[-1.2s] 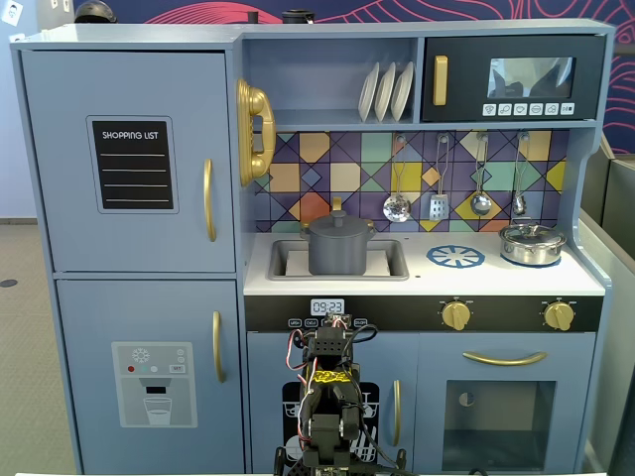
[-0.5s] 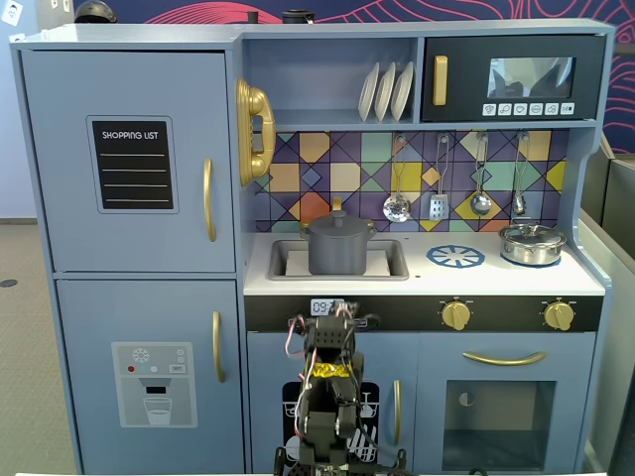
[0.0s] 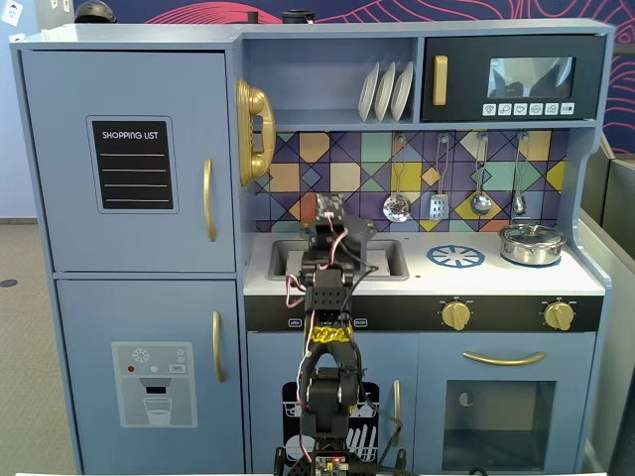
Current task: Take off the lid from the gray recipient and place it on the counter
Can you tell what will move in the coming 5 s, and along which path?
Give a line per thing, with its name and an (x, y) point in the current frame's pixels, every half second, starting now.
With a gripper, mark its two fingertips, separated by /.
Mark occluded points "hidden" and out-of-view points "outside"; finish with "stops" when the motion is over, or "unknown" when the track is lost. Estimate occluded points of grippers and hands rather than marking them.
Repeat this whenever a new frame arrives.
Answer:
gray pot lid: (338, 224) (338, 224) (338, 224) (338, 224) (339, 219) (362, 226) (400, 243) (438, 260) (446, 272) stops
black robot gripper: (335, 238)/(327, 238) (341, 222)/(325, 222) (353, 218)/(328, 218) (349, 216)/(332, 216) (344, 209)/(332, 209) (367, 217)/(355, 216) (404, 235)/(394, 234) (442, 254)/(432, 251) (455, 266)/(442, 260) (441, 258)/(423, 251) (383, 264)/(371, 261)

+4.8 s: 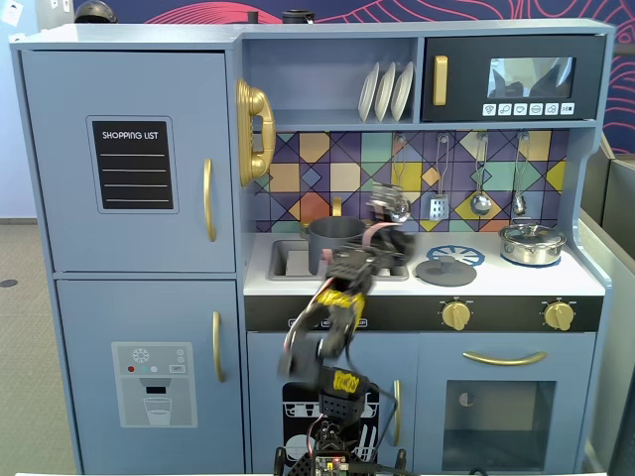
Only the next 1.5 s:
black robot gripper: (411, 242)/(396, 237) (341, 297)/(334, 297) (334, 343)/(328, 343) (332, 345)/(326, 345)

